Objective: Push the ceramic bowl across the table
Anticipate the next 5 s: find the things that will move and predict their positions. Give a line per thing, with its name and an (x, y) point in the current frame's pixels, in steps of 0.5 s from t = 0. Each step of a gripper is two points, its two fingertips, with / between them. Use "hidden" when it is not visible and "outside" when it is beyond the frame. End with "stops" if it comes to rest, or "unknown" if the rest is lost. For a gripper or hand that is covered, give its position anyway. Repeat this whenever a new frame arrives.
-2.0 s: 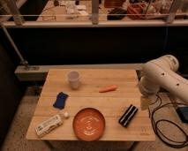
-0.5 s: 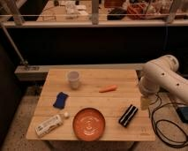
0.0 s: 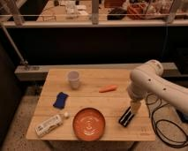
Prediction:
robot's right gripper: (136, 113)/(130, 92) (131, 117)/(124, 96) (126, 122)/(119, 101) (122, 126)/(114, 105) (122, 129)/(113, 107) (121, 132)/(112, 110) (120, 135)/(111, 112) (118, 136)/(109, 113) (117, 137)/(108, 115) (114, 136)/(107, 118) (110, 129)/(108, 124)

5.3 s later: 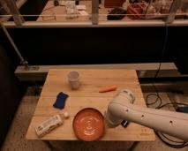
robot's right gripper: (108, 126)/(107, 125) (107, 126)/(106, 124) (104, 124)/(104, 123) (103, 123)/(102, 122) (102, 124)/(102, 122) (103, 124)/(102, 123) (103, 124)/(103, 123) (103, 125)/(103, 123) (105, 125)/(104, 123) (105, 125)/(104, 123) (106, 125)/(105, 124)

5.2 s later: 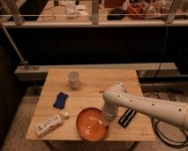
orange ceramic bowl: (92, 124) (93, 124) (94, 125) (95, 124) (96, 124) (97, 124) (98, 124) (98, 124) (99, 124) stops
robot's right gripper: (106, 125)/(106, 124) (107, 125)/(106, 124) (108, 125)/(108, 124) (109, 125)/(109, 124) (110, 126)/(110, 124) (111, 126)/(110, 125) (112, 126)/(111, 125) (113, 127)/(112, 125) (113, 127)/(112, 126) stops

